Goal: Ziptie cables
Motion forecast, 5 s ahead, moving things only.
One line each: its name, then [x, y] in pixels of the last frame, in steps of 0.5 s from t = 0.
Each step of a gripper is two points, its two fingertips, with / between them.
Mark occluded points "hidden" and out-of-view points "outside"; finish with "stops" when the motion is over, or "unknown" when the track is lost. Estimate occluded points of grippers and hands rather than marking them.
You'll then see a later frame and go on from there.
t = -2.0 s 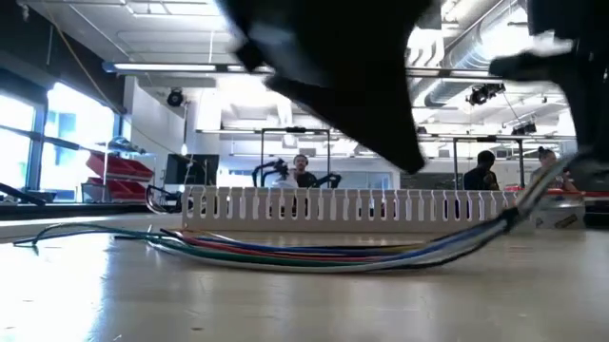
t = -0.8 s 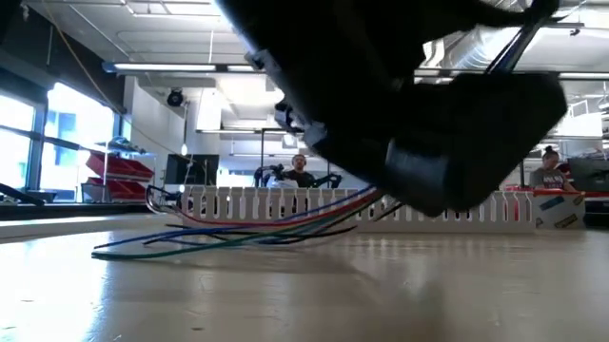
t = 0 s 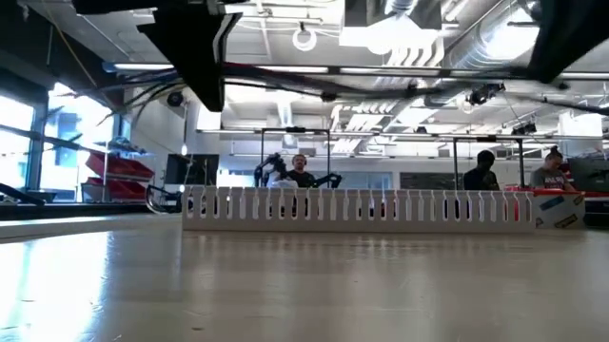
multicolored wire bundle with black zip tie: [328, 91] [328, 163] [333, 194] [336, 195] [348, 215] [350, 218] [350, 218] [350, 218] [328, 219] [312, 223] [309, 235]
white slotted cable duct: [358, 210] [358, 210] [356, 210] [352, 196] [378, 209] [382, 211] [382, 211] [382, 211] [369, 204] [372, 202] [373, 214]
robot's left gripper: [219, 107]/[219, 107] [203, 179]/[203, 179] [194, 201]/[190, 206] [209, 158]/[203, 171] [204, 183]/[198, 196] [224, 145]/[220, 156] [212, 78]/[219, 79] [225, 118]/[235, 113] [293, 56]/[308, 33] [273, 40]/[288, 21] [200, 118]/[219, 114]
robot's right gripper: [536, 79]/[536, 79] [475, 164]/[475, 164] [471, 177]/[471, 177] [477, 182]/[477, 182] [517, 190]/[514, 189] [534, 164]/[512, 155] [483, 146]/[462, 146] [457, 199]/[441, 193] [471, 196]/[469, 195] [510, 183]/[509, 184] [537, 159]/[524, 165]

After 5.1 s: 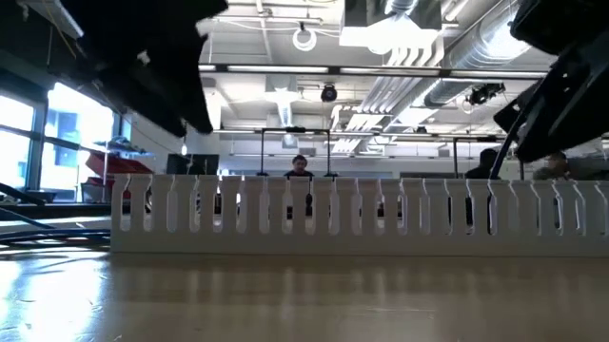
multicolored wire bundle with black zip tie: [309, 237] [309, 237] [309, 237] [309, 238] [306, 238] [306, 238] [304, 239] [293, 242] [291, 243] [280, 245] [271, 246]
white slotted cable duct: [373, 217] [373, 217] [373, 217] [373, 217] [371, 217] [371, 217] [368, 217] [358, 218] [355, 218] [343, 218] [333, 219]
long white duct cover: [88, 227] [88, 227] [91, 227] [123, 225] [195, 222] [195, 222] [195, 222] [195, 222] [199, 222] [218, 222] [233, 222]
robot's left gripper: [188, 134]/[209, 131] [126, 186]/[161, 197] [101, 223]/[137, 238] [143, 232]/[166, 237] [285, 190]/[297, 183] [289, 106]/[300, 86] [207, 58]/[216, 20] [200, 58]/[206, 19] [192, 53]/[195, 12] stops
robot's right gripper: [547, 146]/[521, 158] outside/[500, 24] [565, 8]/[507, 52] [572, 32]/[510, 72] outside/[518, 46] [399, 96]/[388, 112] [357, 208]/[338, 210] [262, 116]/[259, 128] [223, 205]/[231, 205] [213, 222]/[223, 219] [219, 234]/[226, 227]

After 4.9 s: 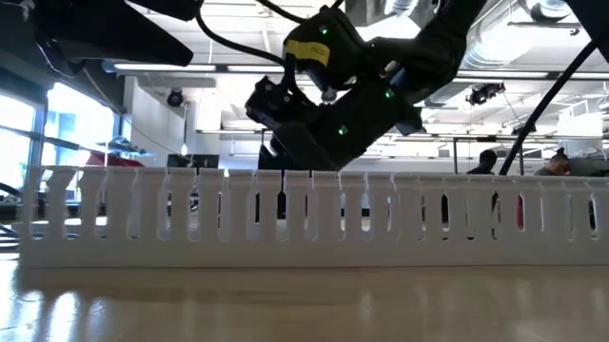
long white duct cover: [233, 222] hidden hidden hidden hidden hidden hidden [385, 130] [342, 117] [314, 108] [323, 113]
robot's left gripper: [192, 54]/[196, 13] [196, 56]/[201, 16] [195, 55]/[200, 15] [196, 55]/[202, 16] [198, 55]/[204, 16] [199, 56]/[206, 19] [227, 45]/[236, 30] outside outside [73, 2]/[73, 2] [65, 37]/[65, 37]
robot's right gripper: [219, 226]/[228, 221] [243, 258]/[247, 244] [262, 265]/[262, 250] [338, 228]/[331, 221] [292, 193]/[284, 189] [281, 263]/[273, 251] [283, 261]/[279, 253] [303, 160]/[300, 163] [276, 84]/[272, 104] [258, 117]/[258, 130] [265, 109]/[263, 127]

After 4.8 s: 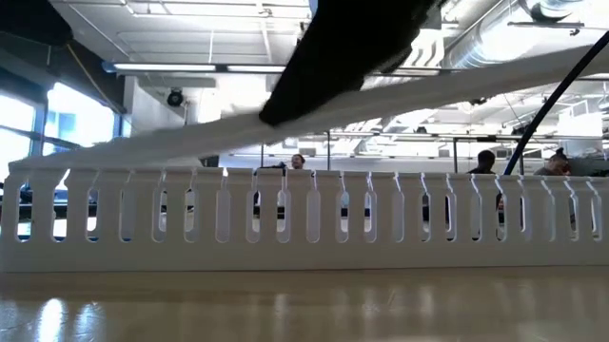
multicolored wire bundle with black zip tie: [265, 248] [265, 248] [266, 248] [267, 248] [270, 249] [274, 250] [278, 251] stops
white slotted cable duct: [325, 220] [325, 220] [328, 220] [331, 220] [333, 221] [336, 222] [340, 223] stops
long white duct cover: [325, 114] [319, 112] [324, 129] [329, 146] [333, 159] [336, 167] [340, 172] stops
robot's left gripper: [66, 34]/[66, 34] [69, 51]/[69, 51] [97, 133]/[97, 133] [116, 179]/[116, 179] [206, 117]/[206, 117] [248, 231]/[248, 231] [245, 231]/[245, 231] [242, 227]/[242, 227] [248, 223]/[248, 223] stops
robot's right gripper: [269, 121]/[268, 135] [273, 117]/[269, 134] [283, 130]/[276, 144] [300, 161]/[291, 168] [296, 162]/[288, 169] [320, 188]/[306, 188] [323, 117]/[301, 128] [532, 49]/[447, 60] [577, 195]/[453, 190] [567, 225]/[468, 208] [564, 239]/[489, 224]

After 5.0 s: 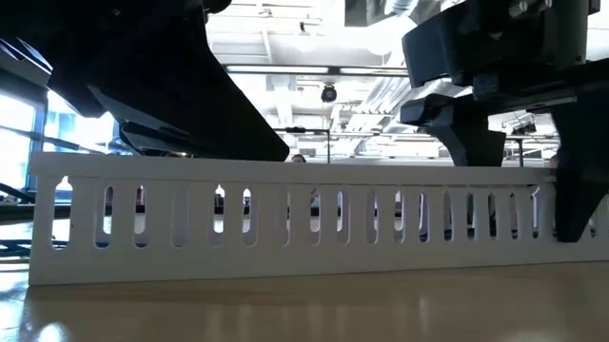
multicolored wire bundle with black zip tie: [280, 252] [277, 247] [277, 247] [276, 246] [273, 244] [274, 245] [274, 244] [289, 245] [293, 244] [322, 240] [403, 230]
white slotted cable duct: [342, 224] [339, 220] [339, 220] [338, 220] [334, 218] [335, 218] [335, 218] [352, 219] [354, 218] [376, 217] [429, 216]
long white duct cover: [342, 174] [339, 175] [339, 175] [338, 174] [334, 173] [335, 174] [335, 174] [352, 178] [354, 177] [376, 177] [431, 178]
robot's left gripper: [249, 222]/[249, 222] [261, 121]/[262, 117] [304, 56]/[312, 26] [363, 36]/[377, 9] [371, 72]/[386, 49] [375, 69]/[392, 45] [390, 43]/[403, 22] [453, 222]/[454, 222] [445, 172]/[445, 172] [298, 212]/[298, 212] [370, 166]/[370, 166]
robot's right gripper: [564, 239]/[489, 224] [569, 194]/[458, 184] [565, 119]/[471, 116] [548, 171]/[461, 170] [524, 210]/[450, 199] [508, 214]/[453, 204] [505, 100]/[433, 100] [516, 125]/[514, 126] [539, 174]/[539, 174] [593, 224]/[593, 224] [564, 184]/[564, 184]

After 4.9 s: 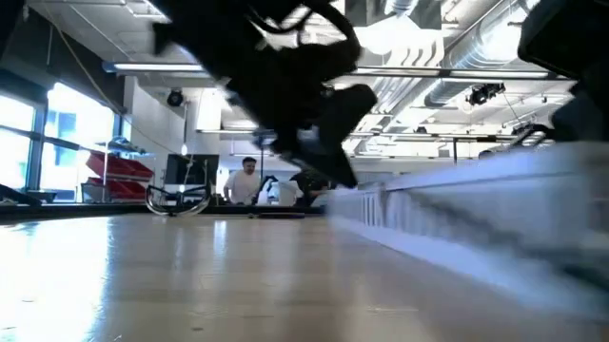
multicolored wire bundle with black zip tie: [404, 230] [397, 233] [388, 230] [357, 222] [345, 220] [339, 220] stops
white slotted cable duct: [438, 217] [395, 215] [355, 212] [318, 209] [305, 209] [299, 208] stops
long white duct cover: [440, 178] [396, 178] [355, 184] [318, 191] [305, 192] [299, 192] stops
robot's left gripper: [354, 185]/[354, 185] [422, 69]/[422, 69] [349, 196]/[349, 196] [228, 189]/[228, 189] [217, 143]/[217, 143] [206, 95]/[206, 95] [209, 106]/[209, 106] [192, 100]/[192, 100] [153, 93]/[153, 93] stops
robot's right gripper: outside [414, 146]/[414, 146] [429, 195]/[429, 195] [368, 205]/[368, 205] [350, 194]/[350, 194] [357, 110]/[357, 110] [465, 70]/[465, 70] [496, 80]/[496, 80] [500, 86]/[500, 86] [490, 73]/[490, 73] [488, 81]/[488, 81]

